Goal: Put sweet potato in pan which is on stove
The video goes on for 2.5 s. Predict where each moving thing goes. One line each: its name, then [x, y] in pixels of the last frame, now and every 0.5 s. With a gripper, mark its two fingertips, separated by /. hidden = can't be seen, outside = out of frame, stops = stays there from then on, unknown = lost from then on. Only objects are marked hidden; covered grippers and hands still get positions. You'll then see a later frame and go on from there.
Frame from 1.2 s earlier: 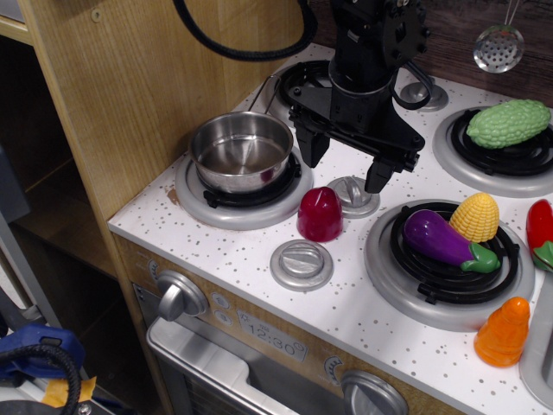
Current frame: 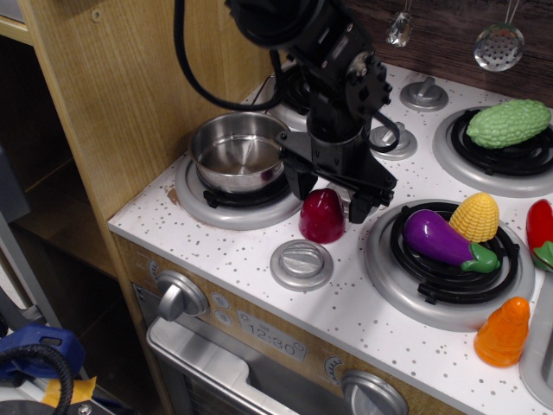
dark red toy sweet potato: [322, 216] [322, 217] [319, 192] [301, 130] [255, 106] [230, 142]
black robot gripper: [302, 200]/[357, 223] [299, 213]/[351, 234] [294, 197]/[345, 217] [275, 136]/[325, 158] [237, 100]/[280, 126] [222, 115]/[264, 142]

